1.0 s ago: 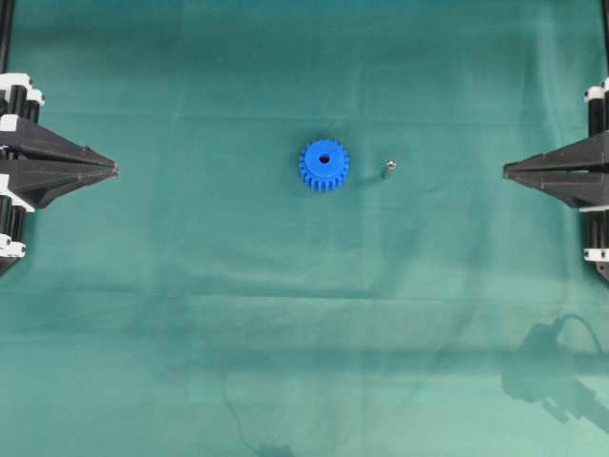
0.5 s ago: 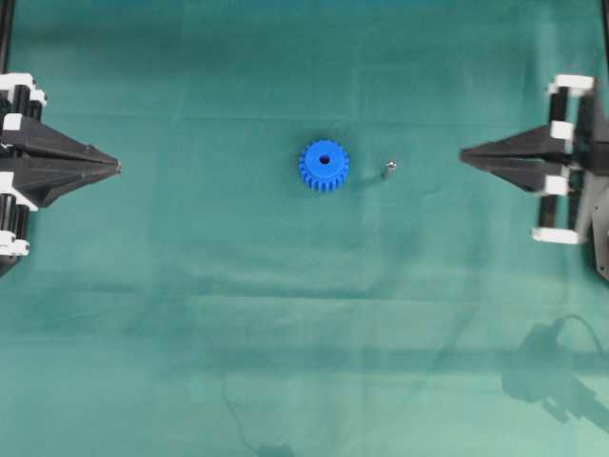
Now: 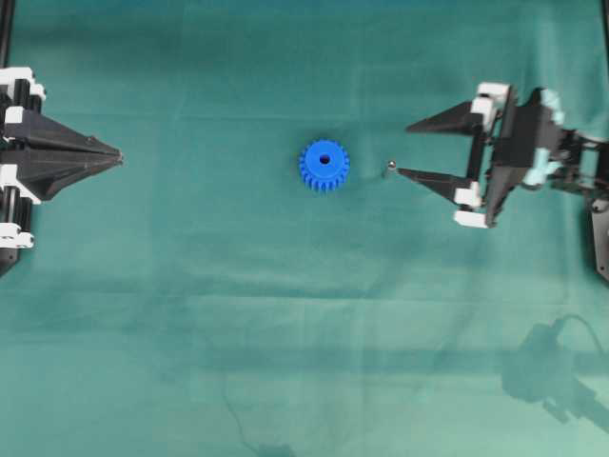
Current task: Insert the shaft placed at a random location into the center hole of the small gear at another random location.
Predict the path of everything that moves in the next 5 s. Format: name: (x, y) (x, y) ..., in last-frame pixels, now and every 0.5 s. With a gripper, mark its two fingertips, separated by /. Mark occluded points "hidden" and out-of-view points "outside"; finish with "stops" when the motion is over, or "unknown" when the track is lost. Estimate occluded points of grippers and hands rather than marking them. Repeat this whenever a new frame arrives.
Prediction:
small metal shaft: (389, 169) (389, 169) (387, 164) (381, 153) (374, 143) (353, 147) (331, 150) (320, 150) (324, 144) (325, 145) (324, 155)
robot's left gripper: (79, 127)/(79, 133) (84, 126)/(84, 131) (87, 128)/(87, 134) (87, 128)/(86, 133) (89, 129)/(88, 135) (91, 131)/(90, 136) stops
robot's right gripper: (380, 153)/(391, 103) (362, 164)/(374, 122) (365, 150)/(369, 136) (364, 131)/(368, 116) (345, 122)/(349, 107) (287, 123)/(291, 108) (289, 132)/(293, 116) (289, 134)/(293, 119) (295, 118)/(299, 103) (294, 130)/(298, 114) (294, 136)/(298, 121)

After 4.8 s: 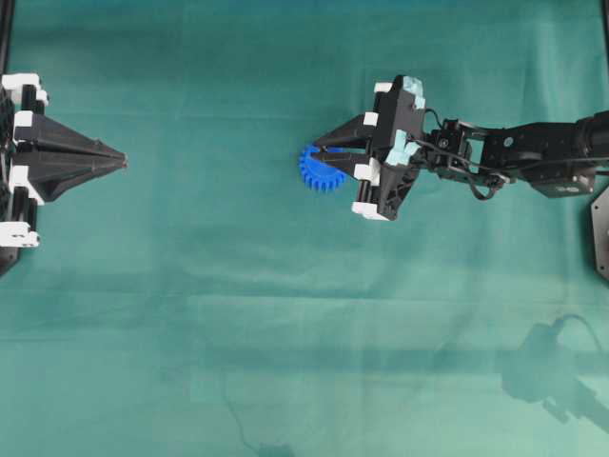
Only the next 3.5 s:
robot's right gripper: (293, 133)/(297, 119) (294, 140)/(299, 125) (295, 144)/(300, 130) (294, 150)/(302, 124) (287, 150)/(302, 98) (304, 144)/(318, 87) (395, 177)/(403, 117) (458, 186)/(464, 126)

